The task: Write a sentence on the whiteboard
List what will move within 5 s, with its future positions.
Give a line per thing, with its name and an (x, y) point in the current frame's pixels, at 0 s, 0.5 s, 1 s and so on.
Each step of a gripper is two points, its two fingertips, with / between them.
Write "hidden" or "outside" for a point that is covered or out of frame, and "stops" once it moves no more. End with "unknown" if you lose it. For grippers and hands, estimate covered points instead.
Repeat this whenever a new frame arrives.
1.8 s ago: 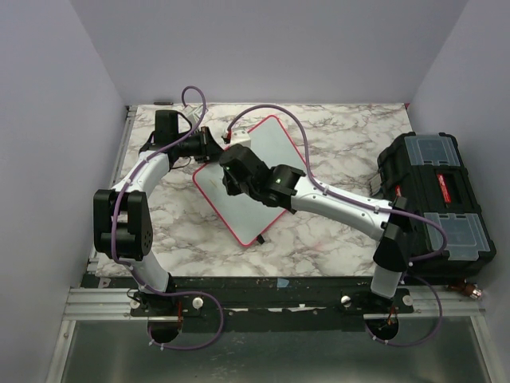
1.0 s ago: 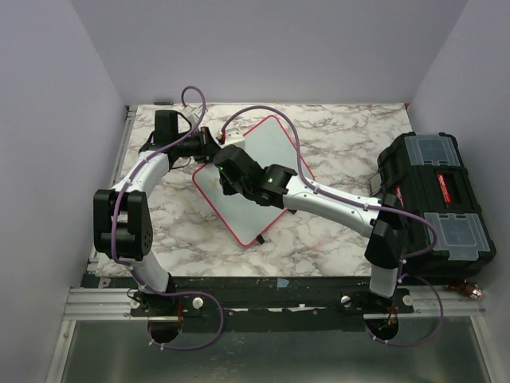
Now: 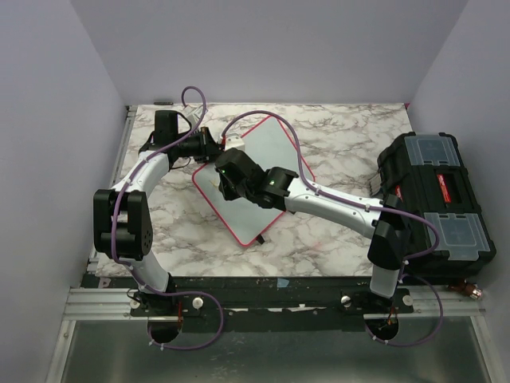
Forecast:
robot's right gripper: (221, 188)/(222, 188) (224, 188)/(225, 188) (230, 189)/(232, 189) (233, 185)/(235, 185) (231, 175)/(232, 174) (229, 178)/(231, 178) (232, 182)/(234, 181) (234, 185)/(236, 184) (229, 176)/(231, 175) (224, 173)/(226, 172) (229, 174)/(230, 174)

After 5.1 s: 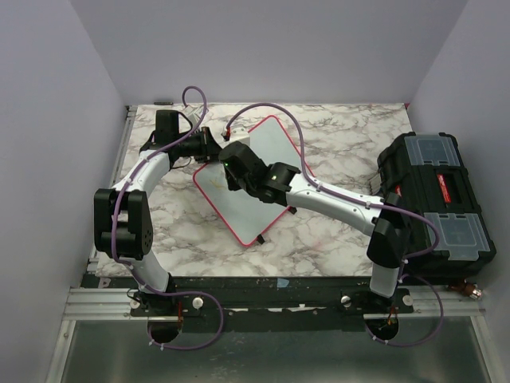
white marker with yellow tip: hidden hidden (258, 175) (250, 174) (246, 175) (248, 178) (246, 176) (245, 174) (245, 173) hidden hidden
robot's left gripper: (231, 157)/(231, 157) (232, 156)/(233, 156) (241, 155)/(241, 155) stops
robot's right gripper: (229, 174)/(231, 174) (242, 171)/(244, 170) (258, 175)/(259, 174) (247, 172)/(248, 172) (244, 174)/(245, 174) (246, 177)/(248, 177) (249, 180)/(251, 180) (244, 174)/(245, 174) (245, 171)/(247, 170) (248, 171)/(250, 171) (252, 175)/(254, 175)

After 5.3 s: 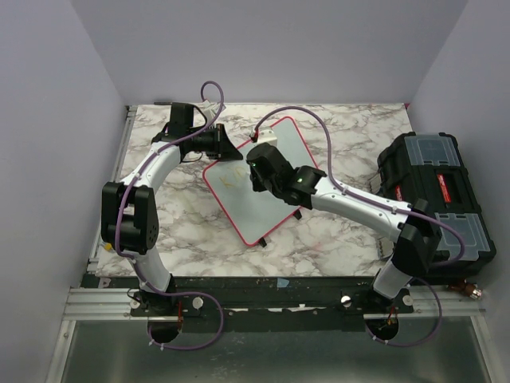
robot's right gripper: (254, 175)/(255, 175) (261, 168)/(263, 168) (257, 165)/(259, 165) (255, 165)/(256, 164) (251, 167)/(253, 167) (254, 173)/(256, 173) (256, 172)/(257, 172) (259, 173)/(260, 172) (255, 165)/(257, 165) (252, 158)/(254, 158) (253, 160)/(254, 159)

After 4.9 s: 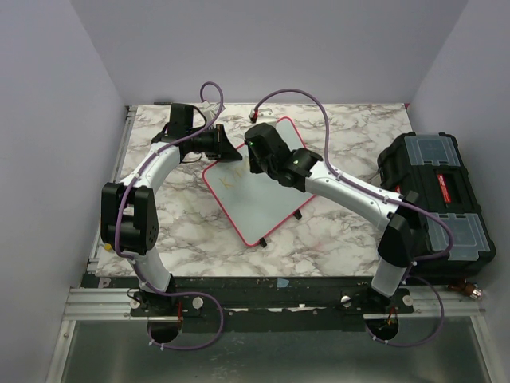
white marker with yellow tip: hidden hidden hidden (289, 175) (290, 176) (287, 175) (287, 166) (285, 162) (274, 159) (269, 155) (268, 158)
robot's right gripper: (252, 158)/(254, 158) (257, 168)/(259, 167) (261, 171)/(262, 171) (280, 171)/(282, 171) (297, 181)/(299, 181) (283, 175)/(285, 174) (284, 163)/(285, 163) (284, 161)/(285, 160) (271, 160)/(272, 159) (265, 155)/(267, 154) (265, 156)/(267, 155)

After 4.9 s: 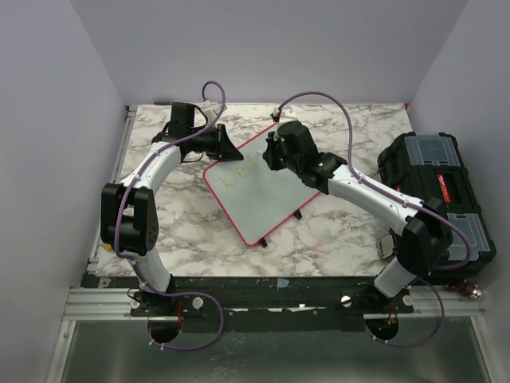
white marker with yellow tip: (268, 156) (269, 161) (269, 164) (269, 163) (269, 154) (271, 155) (276, 162) (279, 157) (277, 153) stops
robot's right gripper: (265, 155)/(267, 155) (267, 160)/(268, 160) (267, 164)/(268, 163) (267, 161)/(268, 161) (267, 153)/(268, 152) (269, 154)/(270, 154) (273, 161)/(275, 161) (277, 155)/(279, 155) (274, 152)/(276, 152) stops

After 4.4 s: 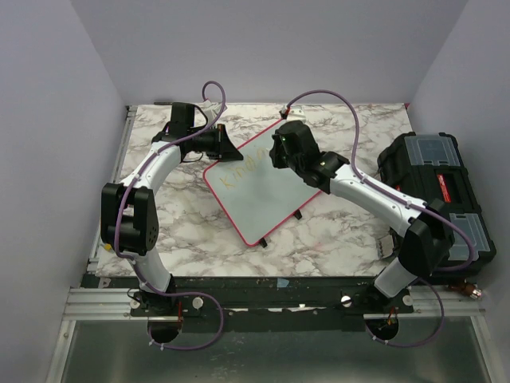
white marker with yellow tip: (274, 154) (275, 152) (275, 151) (275, 150) (274, 151) (275, 156) (278, 157) (288, 145) (292, 142) (289, 142) (287, 142)
robot's right gripper: (272, 153)/(274, 153) (271, 154)/(273, 154) (275, 152)/(276, 152) (272, 149)/(274, 149) (270, 151)/(271, 151) (272, 157)/(273, 157) (276, 156)/(278, 156) (286, 143)/(287, 143) (291, 143)/(293, 143) (285, 147)/(287, 147) (285, 141)/(286, 140)

